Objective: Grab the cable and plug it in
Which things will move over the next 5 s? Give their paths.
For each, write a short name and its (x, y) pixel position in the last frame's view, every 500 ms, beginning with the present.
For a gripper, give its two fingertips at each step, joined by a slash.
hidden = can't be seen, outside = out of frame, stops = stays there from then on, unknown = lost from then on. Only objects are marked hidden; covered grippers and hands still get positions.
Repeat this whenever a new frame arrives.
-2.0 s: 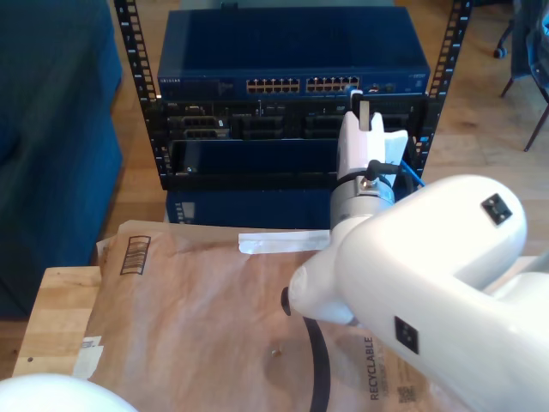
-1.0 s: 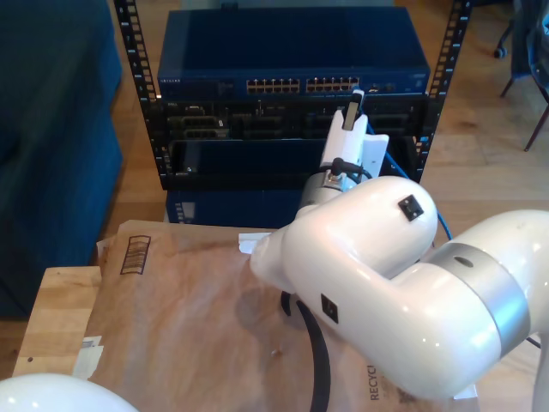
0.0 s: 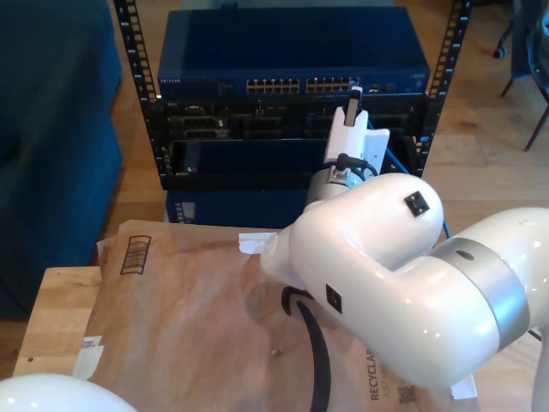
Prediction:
blue ethernet cable: (398, 164) (400, 165) (398, 161) (398, 160) (404, 156) (409, 153) (406, 155) (389, 162) (392, 162) (394, 161) (396, 160)
robot's right gripper: (356, 96)/(355, 100) (360, 98)/(360, 103) (356, 91)/(356, 96) (359, 91)/(358, 96) (361, 93)/(360, 97) (367, 93)/(367, 98) (358, 90)/(357, 95) (346, 98)/(345, 102) (352, 96)/(352, 100) (355, 96)/(354, 100) (362, 93)/(361, 98)

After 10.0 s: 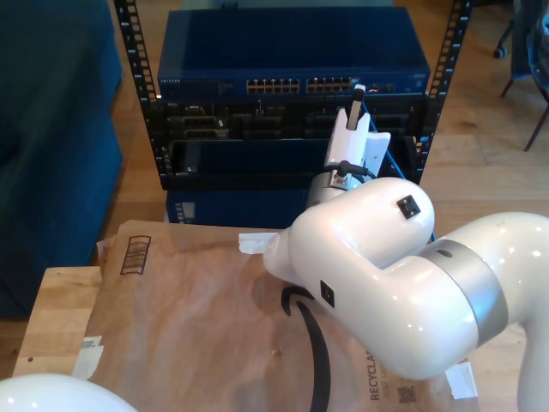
robot's right gripper: (358, 94)/(357, 98) (361, 89)/(360, 93) (356, 89)/(355, 93) (350, 85)/(349, 89) (355, 84)/(352, 101) (359, 84)/(355, 110) (418, 94)/(407, 138) (501, 116)/(496, 168) outside outside outside

